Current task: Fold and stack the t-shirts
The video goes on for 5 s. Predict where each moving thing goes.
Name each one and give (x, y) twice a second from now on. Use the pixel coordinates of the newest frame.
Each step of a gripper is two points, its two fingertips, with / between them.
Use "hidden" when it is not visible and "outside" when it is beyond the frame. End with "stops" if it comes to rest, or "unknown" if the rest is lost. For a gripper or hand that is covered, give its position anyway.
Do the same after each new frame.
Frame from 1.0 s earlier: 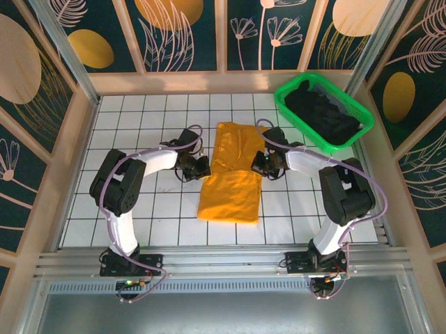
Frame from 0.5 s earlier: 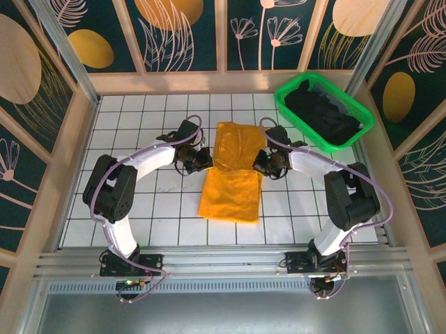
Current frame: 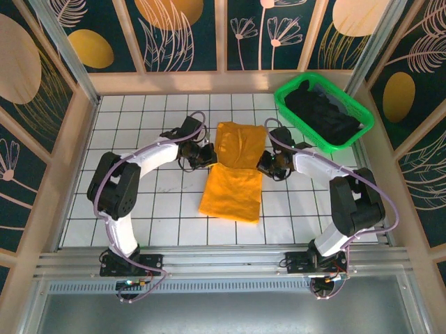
orange t-shirt: (236, 173) (235, 173) (234, 173) (234, 173) (236, 168) (238, 145) (239, 139) (239, 139) (214, 133) (182, 126) (151, 118)
robot's left gripper: (209, 159)/(210, 159) (203, 167)/(214, 165) (186, 191)/(199, 188) (191, 211)/(201, 209) (203, 198)/(203, 198) (206, 137)/(207, 137) (213, 111)/(219, 105) (211, 137)/(219, 128) (237, 160)/(244, 150) (241, 144)/(242, 144) (164, 130)/(164, 130)
robot's right gripper: (259, 169)/(259, 169) (258, 172)/(265, 175) (250, 195)/(262, 199) (248, 221)/(257, 225) (248, 211)/(248, 211) (259, 152)/(259, 152) (260, 115)/(266, 120) (263, 115)/(273, 123) (267, 135)/(277, 144) (272, 135)/(280, 144) (271, 131)/(278, 140)

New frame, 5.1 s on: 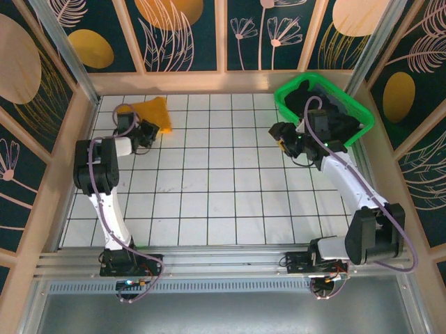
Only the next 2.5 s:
orange t-shirt: (144, 117) (133, 119) stops
robot's left gripper: (153, 129)/(153, 129) (133, 135)/(134, 135) (124, 128)/(140, 113) (101, 160)/(126, 146) (105, 167)/(130, 158) (106, 162)/(131, 154)
robot's right gripper: (269, 130)/(276, 139) (261, 121)/(268, 128) (259, 109)/(269, 119) (301, 113)/(324, 122) (302, 151)/(326, 155) (305, 153)/(329, 157)

